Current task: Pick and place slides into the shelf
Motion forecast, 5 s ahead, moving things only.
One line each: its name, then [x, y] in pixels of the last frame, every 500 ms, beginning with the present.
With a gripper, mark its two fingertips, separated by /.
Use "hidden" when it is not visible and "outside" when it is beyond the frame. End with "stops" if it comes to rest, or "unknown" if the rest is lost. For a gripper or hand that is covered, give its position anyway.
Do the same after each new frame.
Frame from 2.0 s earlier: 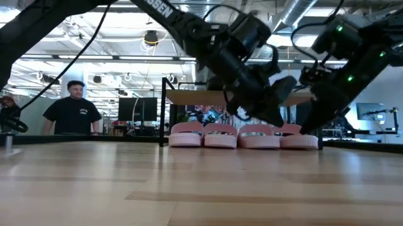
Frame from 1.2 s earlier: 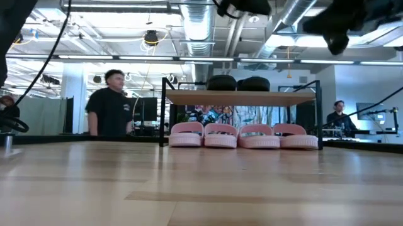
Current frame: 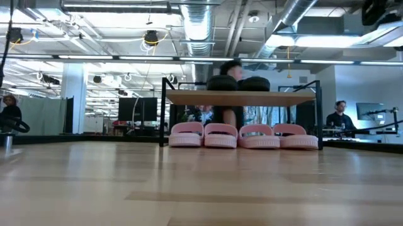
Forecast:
robot's right gripper: outside outside outside outside outside outside outside outside outside outside [322, 15]/[320, 18]

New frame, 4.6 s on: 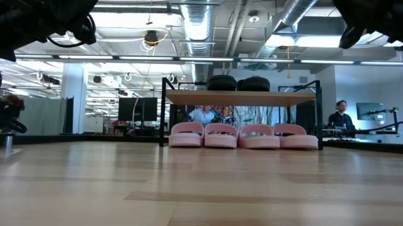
robot's left gripper: outside outside [95, 16]/[95, 16] [84, 8]/[84, 8] [88, 25]/[88, 25] [84, 39]/[84, 39] stops
robot's right gripper: outside [322, 18]/[319, 22] [317, 54]/[315, 57] [315, 56]/[313, 59] [314, 57]/[313, 59] [313, 57]/[312, 60] [319, 55]/[317, 58] stops

